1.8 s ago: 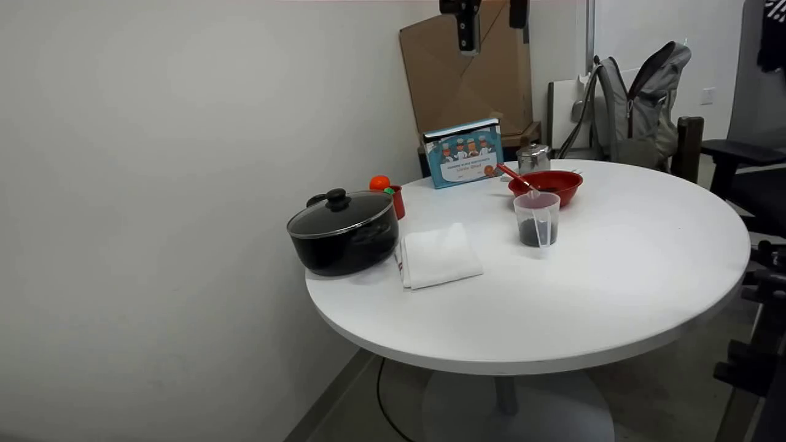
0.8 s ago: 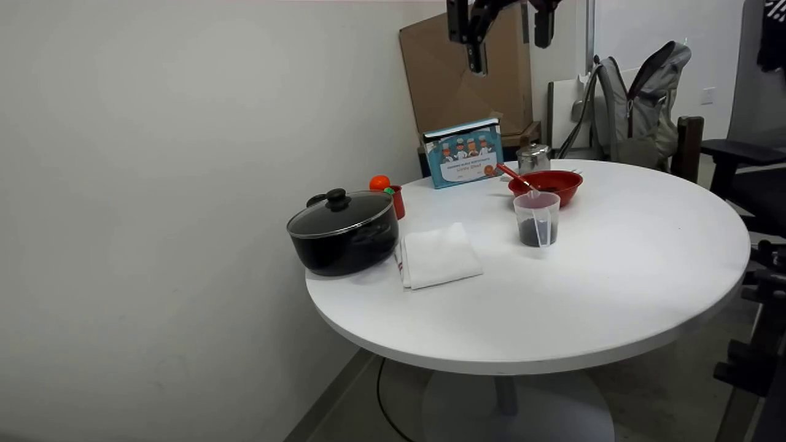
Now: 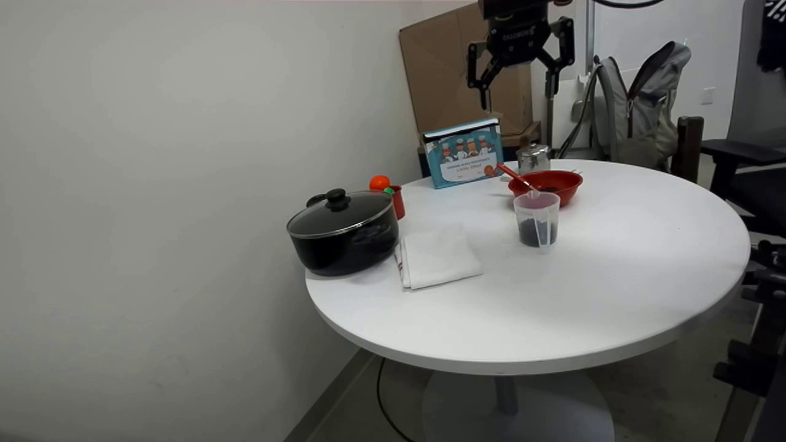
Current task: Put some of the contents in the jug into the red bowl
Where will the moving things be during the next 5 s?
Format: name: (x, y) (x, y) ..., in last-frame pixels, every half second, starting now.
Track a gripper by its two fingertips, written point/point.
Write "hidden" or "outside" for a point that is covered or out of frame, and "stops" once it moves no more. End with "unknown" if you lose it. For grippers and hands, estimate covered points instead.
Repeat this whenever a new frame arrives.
clear plastic measuring jug: (537, 221) (537, 221) (537, 221) (537, 221) (538, 220) (540, 218) (538, 218) (530, 213) (537, 179) (558, 150) (572, 134)
gripper: (546, 98)/(490, 110) (548, 148)/(496, 158) (553, 184)/(500, 192) (567, 203)/(513, 210) (576, 211)/(522, 219) (564, 208)/(532, 213) (548, 210)/(533, 212) (544, 205)/(529, 208) (553, 162)/(538, 163) (572, 130)/(558, 129) (601, 106)/(586, 108)

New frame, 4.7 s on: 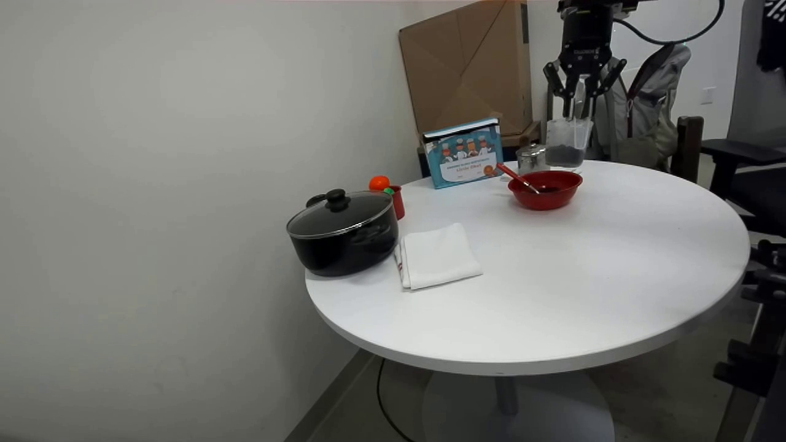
clear plastic measuring jug: (567, 142) (574, 130) (567, 135) (544, 152) (531, 145) (524, 147) (511, 149) (530, 158) (546, 149) (547, 134) (543, 122)
gripper: (588, 121)/(573, 121) (597, 100)/(582, 103) (585, 108)/(572, 112) (564, 129)/(551, 131) (554, 116)/(541, 116) (542, 125)/(529, 121) (532, 134)/(522, 128) (556, 148)/(547, 140) (580, 140)/(572, 130) (577, 127)/(571, 116) (570, 116)/(565, 105)

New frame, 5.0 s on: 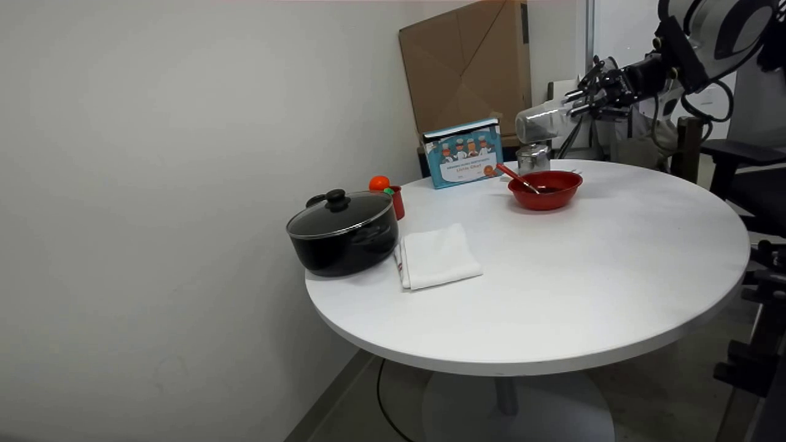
clear plastic measuring jug: (543, 122) (527, 124) (532, 126) (534, 125) (534, 125) (536, 126) (543, 130) (543, 132) (537, 136) (535, 139) (522, 139)
gripper: (570, 116)/(565, 105) (554, 118)/(549, 107) (560, 120)/(555, 109) (562, 120)/(558, 109) (562, 120)/(559, 109) (564, 123)/(561, 112) (570, 127)/(567, 115) (569, 127)/(563, 117) (564, 127)/(555, 117) (561, 124)/(549, 118) (545, 118)/(532, 117)

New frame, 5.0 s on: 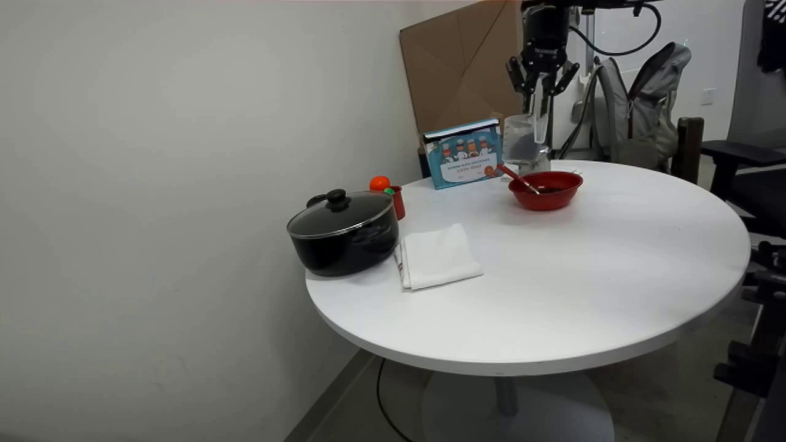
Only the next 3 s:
clear plastic measuring jug: (522, 139) (524, 142) (519, 153) (516, 181) (533, 211) (541, 224) (542, 225)
gripper: (545, 118)/(532, 117) (540, 114)/(528, 118) (535, 127)/(527, 135) (526, 172)/(515, 180) (546, 200)/(534, 207) (570, 213)/(546, 225) (547, 181)/(505, 200)

